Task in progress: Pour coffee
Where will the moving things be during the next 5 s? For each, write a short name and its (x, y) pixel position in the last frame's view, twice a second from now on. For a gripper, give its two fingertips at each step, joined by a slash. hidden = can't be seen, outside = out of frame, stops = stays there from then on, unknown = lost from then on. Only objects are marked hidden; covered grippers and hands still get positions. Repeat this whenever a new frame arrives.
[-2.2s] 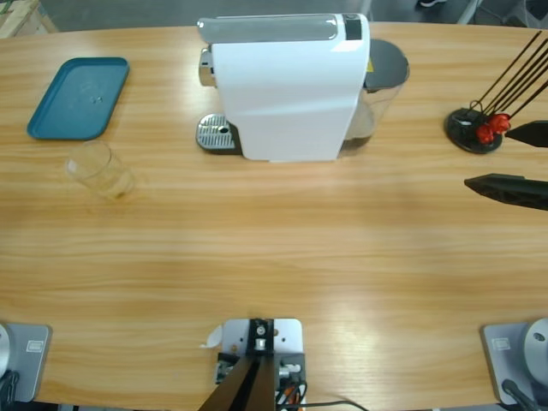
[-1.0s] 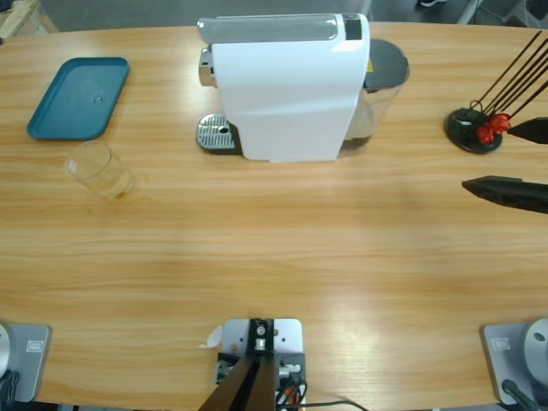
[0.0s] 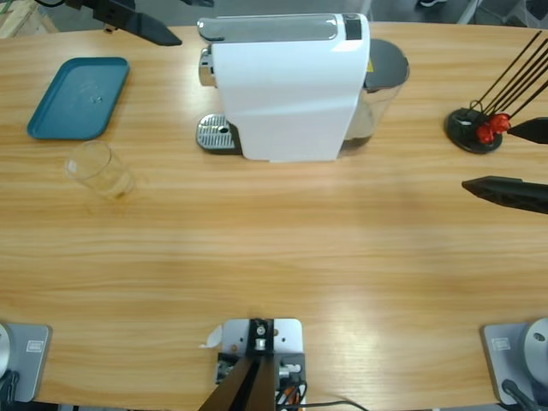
red coffee capsule: (500, 123) (500, 123) (500, 123) (500, 123) (500, 123) (500, 123) (500, 123) (500, 123) (500, 123) (503, 119) (511, 107)
silver coffee machine lever: (267, 29) (267, 29) (267, 29) (268, 28) (284, 23) (303, 17) (323, 11) stops
robot's left gripper: (162, 24)/outside (173, 19)/(185, 2) (180, 15)/(180, 15) (181, 11)/(181, 11) outside outside outside (47, 2)/(65, 76) outside/(5, 166) outside outside
robot's right gripper: (489, 189)/(536, 136) (490, 189)/(536, 136) (490, 188)/(536, 136) (490, 188)/(536, 136) (490, 188)/(536, 137) (491, 188)/(537, 136) (495, 186)/(540, 135) outside (500, 131)/(546, 135) (503, 131)/(536, 136) (509, 133)/(509, 133)

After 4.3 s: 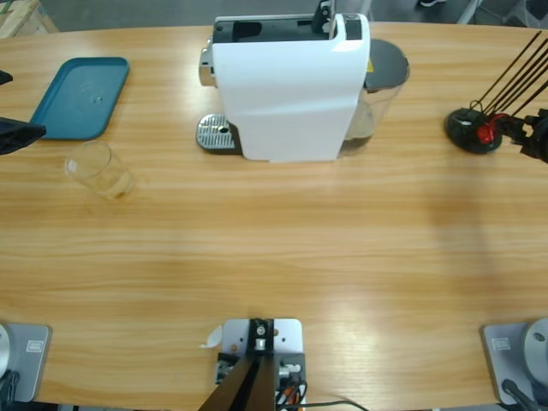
red coffee capsule: (500, 123) (508, 112) (516, 100) (524, 89) (464, 71) (404, 53) (352, 40) (306, 32) (260, 24) hidden hidden
robot's left gripper: outside outside outside outside outside outside outside outside outside/(1, 138) outside/(6, 143) outside/(11, 150)
robot's right gripper: (509, 129)/(546, 135) (508, 132)/(511, 132) (510, 132)/(510, 132) (543, 98)/(543, 98) outside (492, 27)/(492, 27) (263, 22)/(263, 22) (251, 14)/(251, 14) (258, 24)/(258, 24) (253, 50)/outside (221, 40)/outside

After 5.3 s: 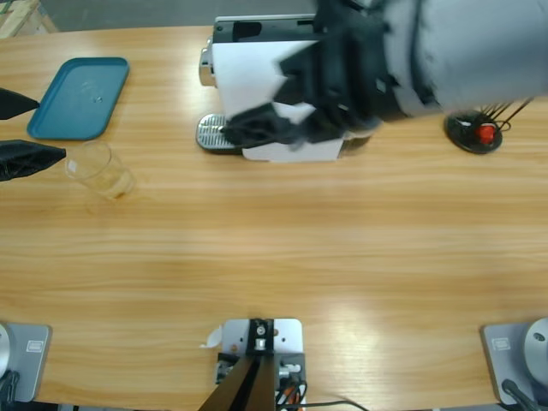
silver coffee machine lever: (327, 10) (329, 10) (329, 10) (325, 10) (312, 11) (294, 14) (276, 17) (265, 19) (265, 21) (265, 23) (267, 28)
robot's left gripper: outside/(11, 150) (0, 100)/(16, 152) (6, 111)/(22, 163) (11, 116)/(28, 168) (12, 118)/(29, 170) (15, 120)/(33, 172) (19, 126)/(36, 178) (19, 128)/(37, 179) stops
robot's right gripper: (245, 129)/(293, 96) outside outside outside outside outside outside (231, 13)/(231, 13) (238, 15)/(238, 15) (237, 19)/(237, 19) (234, 34)/(234, 34)

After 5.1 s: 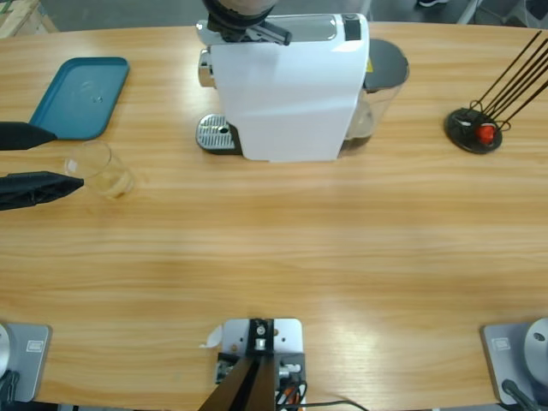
clear glass cup: (100, 170) (100, 170) (100, 170) (100, 170) (100, 170) (100, 170) (112, 176) (138, 127) (169, 109) (194, 111) (204, 114)
robot's left gripper: (20, 131)/(38, 180) (9, 127)/(26, 183) outside (11, 147)/(49, 183) (49, 148)/(82, 180) (74, 159)/(82, 166) (88, 167)/(88, 167) (98, 133)/(98, 133) (150, 103)/(150, 103) (179, 98)/(179, 98) (188, 100)/(188, 100)
robot's right gripper: (207, 22)/(262, 42) outside (353, 113)/(401, 63) (391, 214)/(423, 156) (371, 201)/(404, 151) (364, 197)/(396, 151) (364, 194)/(397, 149) (359, 200)/(391, 156) (363, 196)/(395, 156) (360, 200)/(392, 160) (359, 201)/(391, 161)

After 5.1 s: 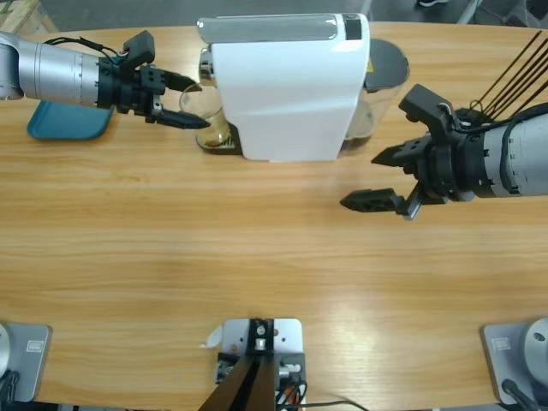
robot's left gripper: (187, 99)/(187, 99) (188, 88)/(190, 104) (188, 90)/(190, 98) (187, 85)/(191, 107) (186, 80)/(192, 124) (170, 60)/(181, 103) (74, 98)/(95, 135) (23, 137)/(52, 165) (32, 120)/(63, 149) stops
robot's right gripper: (359, 201)/(391, 161) (359, 201)/(391, 162) (359, 202)/(390, 162) (359, 202)/(390, 162) (359, 202)/(390, 162) (359, 202)/(390, 162) (402, 49)/(402, 49) outside outside (368, 5)/(368, 5) (360, 10)/(375, 7)

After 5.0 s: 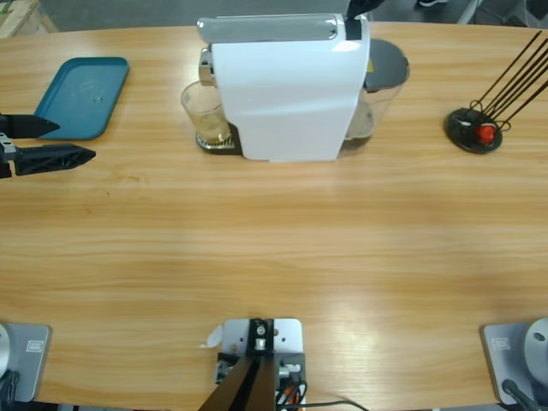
robot's left gripper: (33, 121)/(64, 150) (36, 123)/(67, 152) (40, 126)/(70, 157) (42, 127)/(73, 157) (44, 127)/(75, 157) (46, 128)/(76, 158) (49, 127)/(79, 157) stops
robot's right gripper: (360, 10)/(375, 7) outside (373, 104)/(407, 83) (410, 90)/(422, 81) outside outside outside (369, 2)/(369, 2) (368, 10)/(368, 10) outside (396, 74)/(420, 57)

